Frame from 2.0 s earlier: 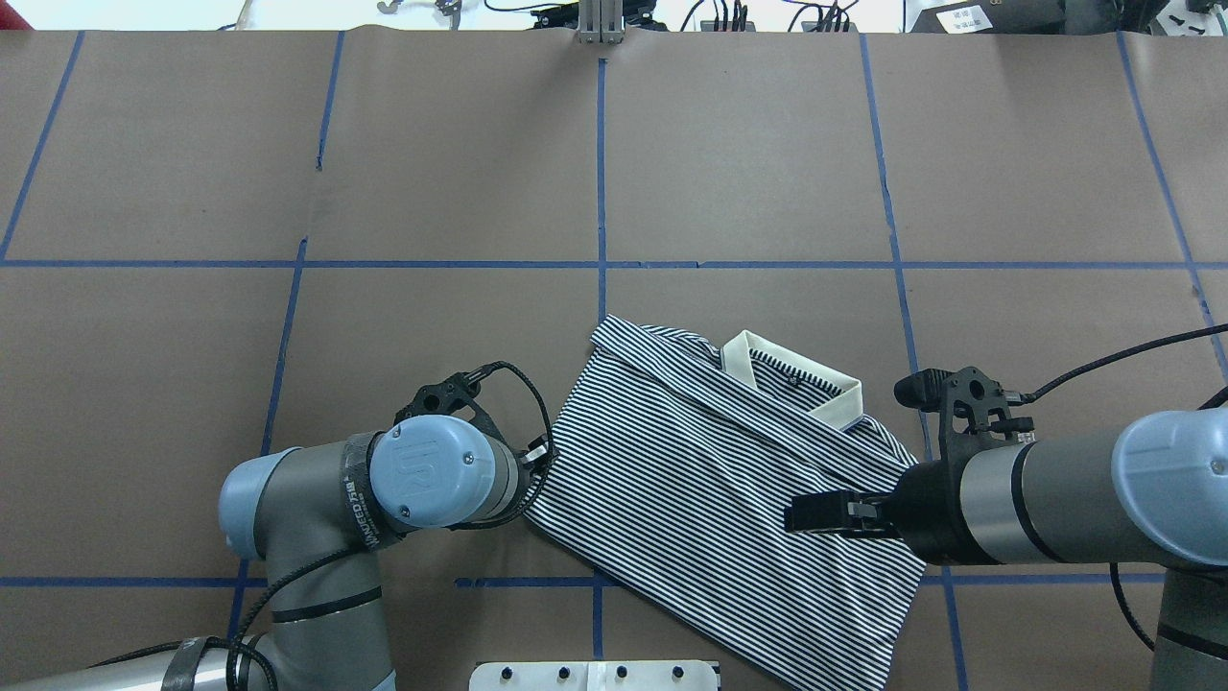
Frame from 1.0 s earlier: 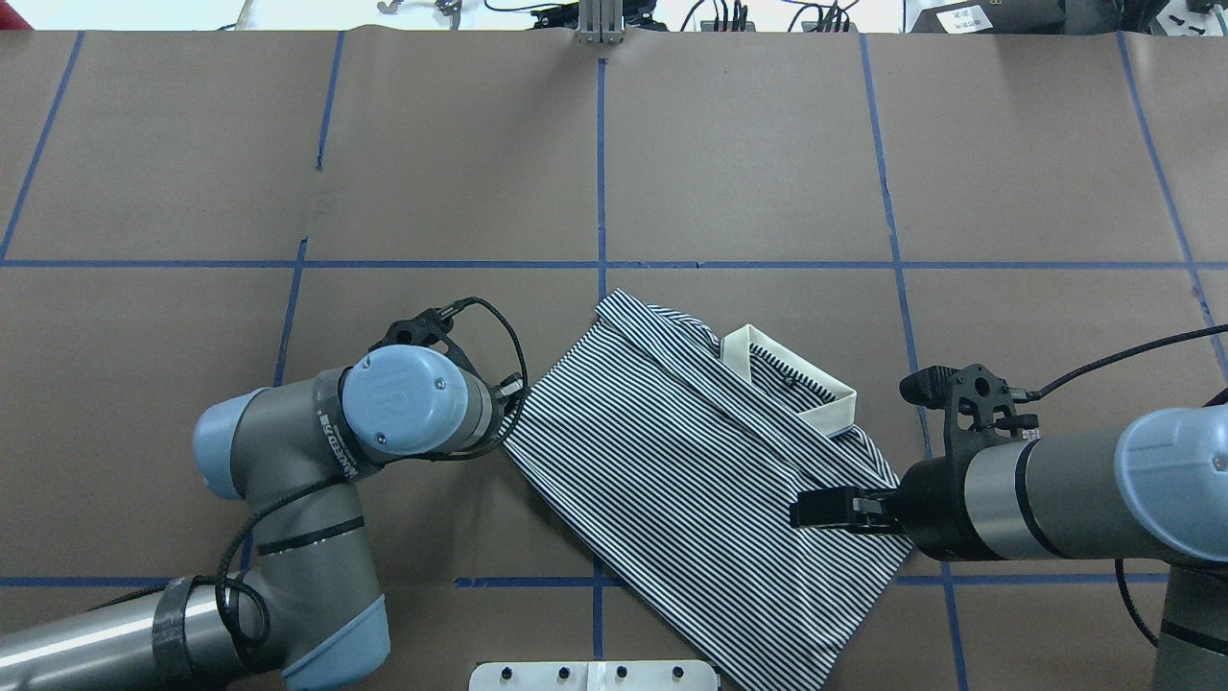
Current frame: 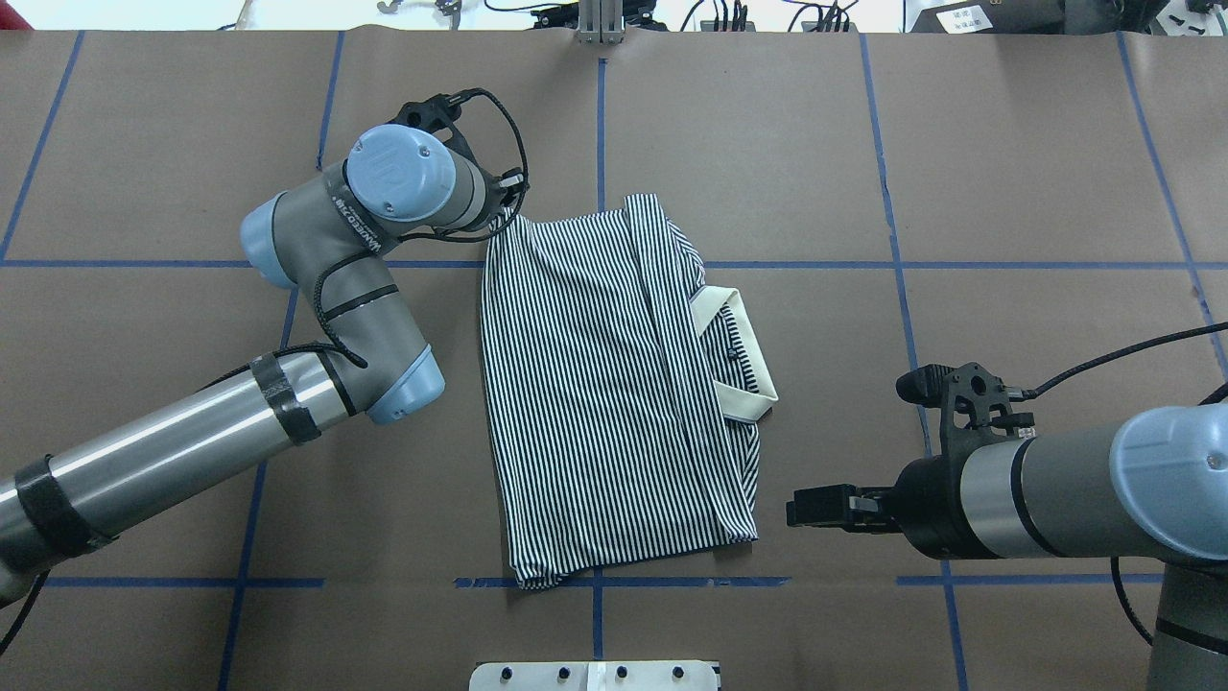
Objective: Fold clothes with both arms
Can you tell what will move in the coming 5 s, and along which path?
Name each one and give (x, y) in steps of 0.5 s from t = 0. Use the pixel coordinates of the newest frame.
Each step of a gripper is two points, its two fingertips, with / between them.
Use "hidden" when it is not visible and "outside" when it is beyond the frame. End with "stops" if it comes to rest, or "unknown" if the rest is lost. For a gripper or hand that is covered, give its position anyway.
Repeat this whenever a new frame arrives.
striped shirt with white collar: (612, 386) (594, 349) stops
robot's left gripper: (501, 194)/(503, 193) (507, 159)/(509, 159) (496, 152)/(523, 143) (431, 184)/(493, 168) (381, 206)/(451, 192) (368, 214)/(440, 201) stops
robot's right gripper: (790, 513)/(865, 519) (790, 512)/(865, 519) (787, 496)/(862, 504) (739, 466)/(817, 468) (660, 459)/(738, 457) (624, 464)/(699, 458) (646, 476)/(719, 466) (663, 483)/(736, 471) (703, 475)/(775, 461) (757, 472)/(832, 457) (672, 433)/(746, 415)

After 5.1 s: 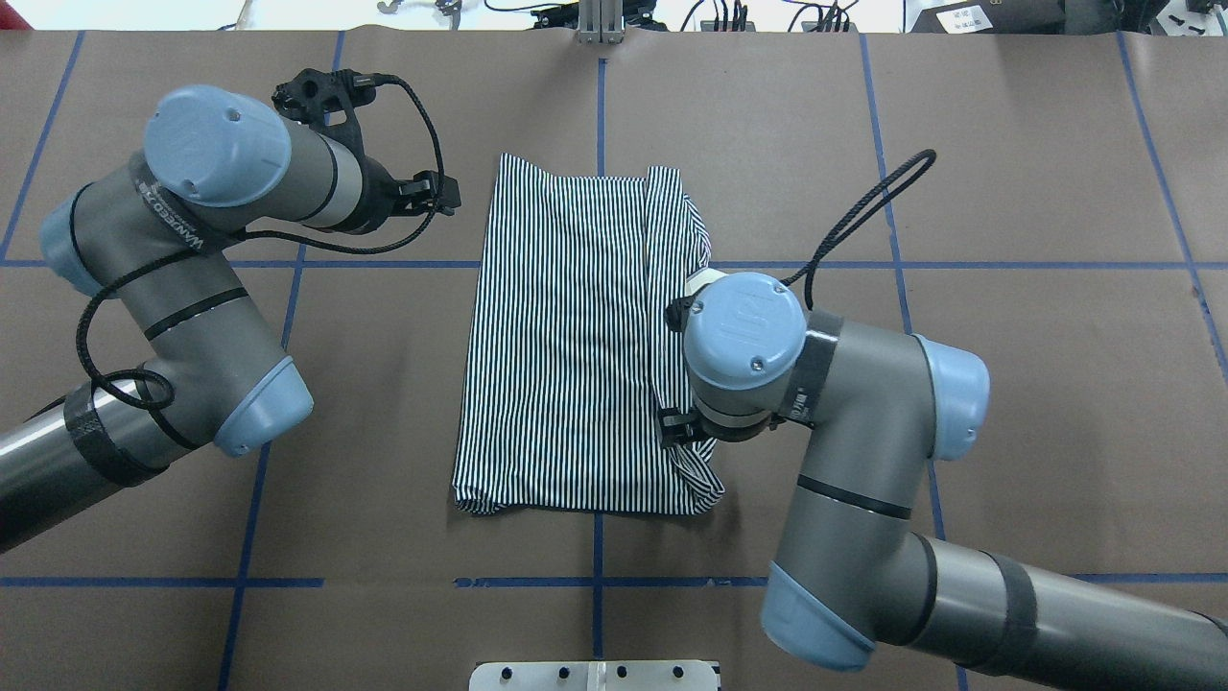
striped shirt with white collar: (589, 344) (589, 344) (589, 344) (590, 344) (593, 345) (593, 345) (593, 345) (593, 345) (593, 345) (594, 345) (615, 352)
robot's right gripper: (658, 429)/(731, 410) (656, 442)/(725, 421) (668, 454)/(735, 431) (679, 451)/(746, 428) (709, 447)/(777, 425) (751, 437)/(821, 413) (674, 406)/(743, 381) (663, 406)/(728, 382) (671, 415)/(736, 390) (688, 407)/(753, 382) (757, 398)/(823, 372)

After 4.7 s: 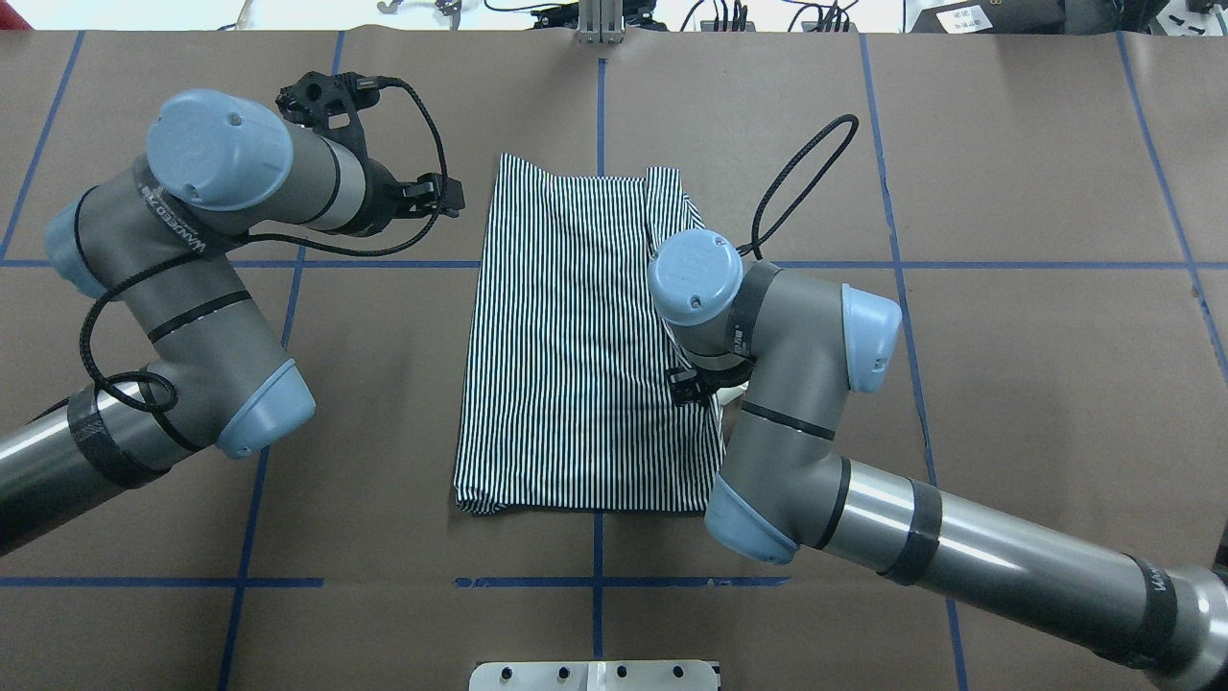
striped shirt with white collar: (595, 345) (630, 357) (654, 365) stops
robot's right gripper: (708, 401)/(773, 376) (786, 395)/(853, 367) (771, 364)/(836, 335) (716, 310)/(780, 284) (671, 287)/(733, 261) (686, 286)/(745, 256) (700, 287)/(758, 256) (703, 287)/(761, 256) (707, 284)/(765, 253) (699, 283)/(758, 252) (694, 285)/(742, 261)

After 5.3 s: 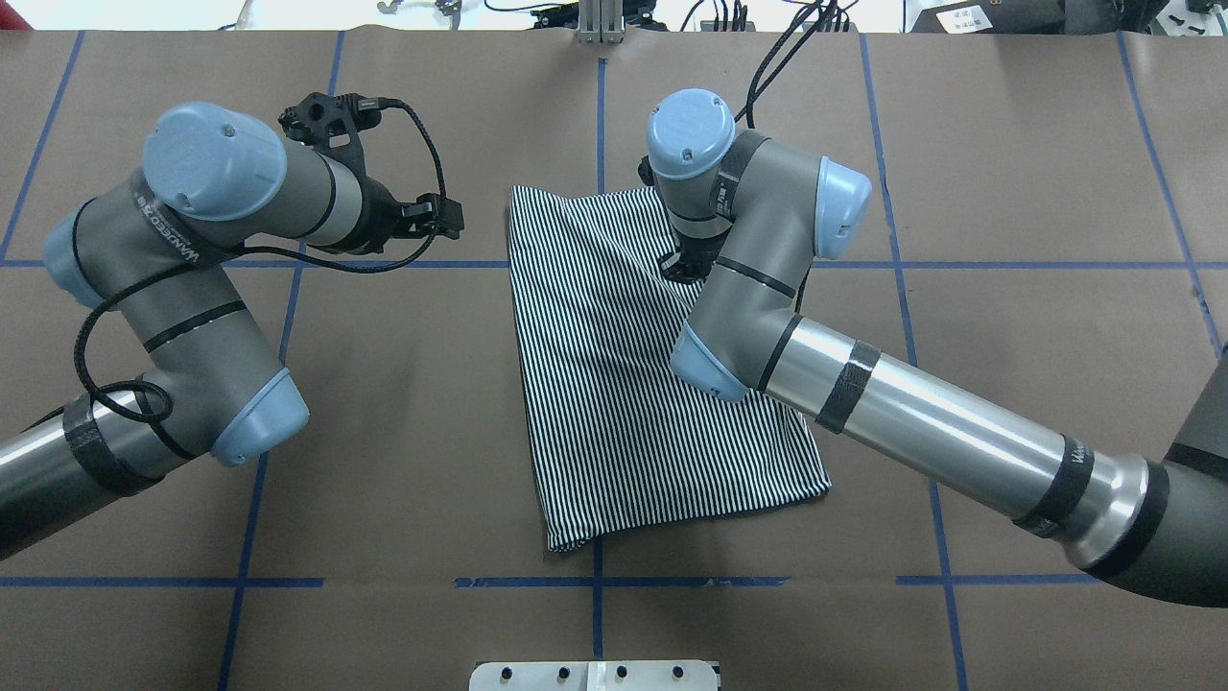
robot's left gripper: (383, 243)/(453, 231) (383, 243)/(453, 231) (385, 243)/(454, 231) (386, 243)/(455, 231) (386, 242)/(456, 229) (390, 236)/(460, 223) (396, 232)/(467, 219) (400, 230)/(471, 216) (401, 229)/(472, 216) (404, 238)/(474, 221) (463, 388)/(527, 353)
robot's right gripper: (707, 282)/(728, 272) (715, 280)/(722, 276) (734, 259)/(735, 259) (748, 259)/(763, 251) (761, 241)/(817, 211) (766, 226)/(823, 195) (720, 228)/(779, 200) (728, 246)/(787, 219) (755, 251)/(813, 224) (765, 235)/(825, 210) (776, 250)/(840, 233)

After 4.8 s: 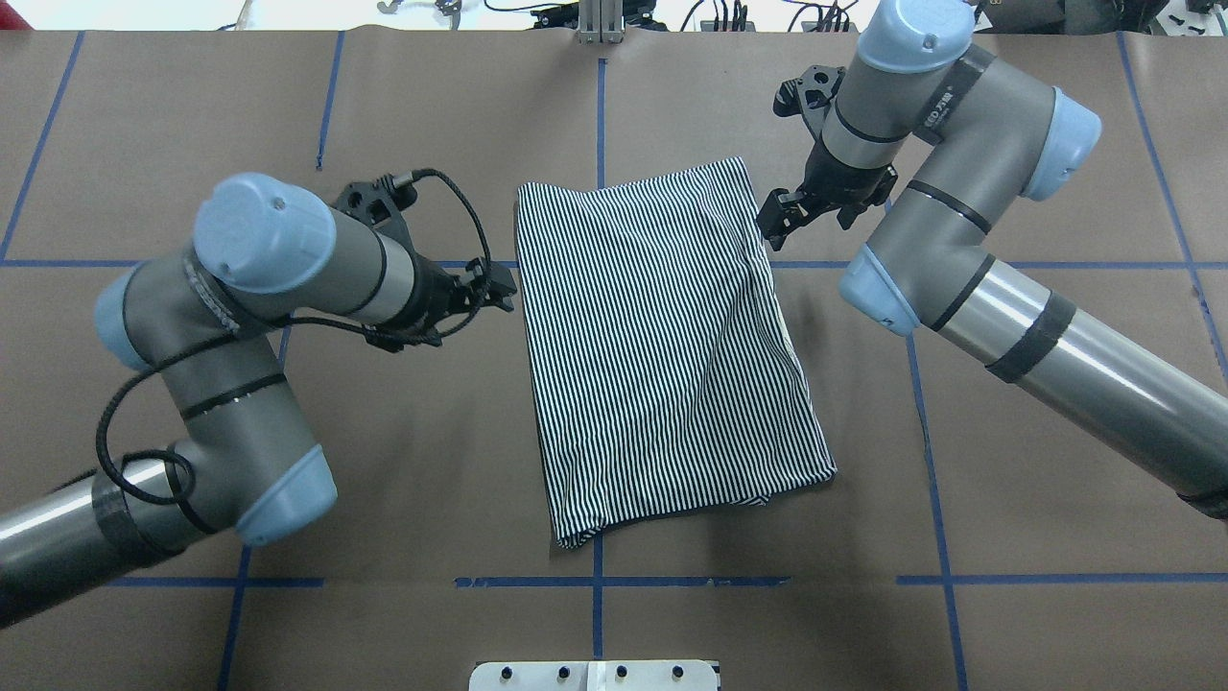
robot's left gripper: (440, 332)/(506, 301) (503, 487)/(566, 446) (532, 532)/(595, 491) (538, 535)/(598, 496) (548, 531)/(599, 495) (568, 517)/(582, 506) (572, 507)/(573, 507) (548, 510)/(549, 510) (546, 511)/(547, 510) (553, 511)/(554, 511) (557, 511)/(558, 511)
robot's right gripper: (774, 245)/(836, 226) (774, 253)/(840, 240) (774, 255)/(841, 243) (776, 258)/(843, 245) (781, 261)/(847, 248) (781, 262)/(847, 249) (782, 266)/(849, 255) (730, 324)/(803, 333) (679, 405)/(749, 435) (697, 450)/(764, 483) (710, 460)/(777, 492)

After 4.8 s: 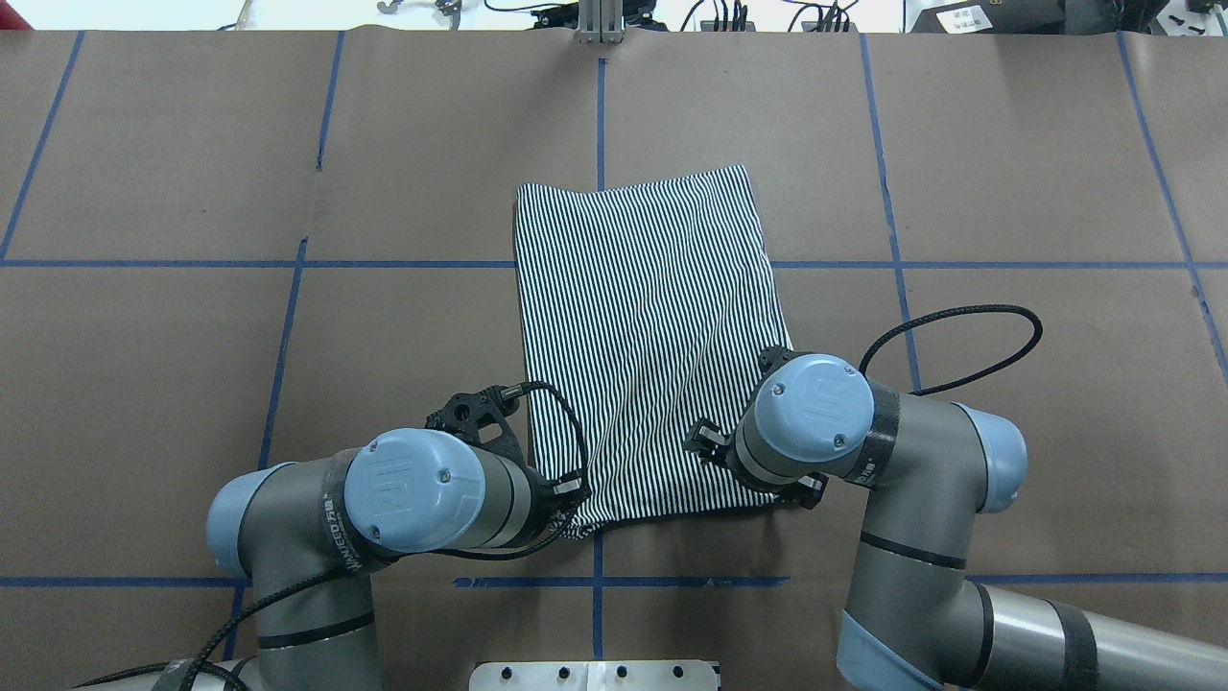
striped shirt with white collar: (658, 355) (658, 355) (657, 355) (656, 355) (654, 357) (647, 372) (640, 396) (634, 416) (634, 394) (635, 360) (635, 345)
robot's left gripper: (556, 511)/(557, 510) (559, 511)/(560, 511) (560, 511)/(561, 511) (561, 511)/(562, 511) (562, 511)/(562, 510) (563, 523)/(564, 522) (549, 593)/(550, 592) (544, 582)/(545, 582) (533, 455)/(534, 455) (505, 281)/(508, 279) (444, 250)/(500, 223)
robot's right gripper: (707, 459)/(774, 490) (716, 466)/(781, 496) (726, 474)/(768, 494) (728, 478)/(762, 494) (731, 481)/(743, 487) (723, 484)/(729, 486) (720, 535)/(726, 538) (712, 548)/(718, 550) (712, 433)/(717, 436) (697, 263)/(704, 267) (715, 188)/(768, 216)

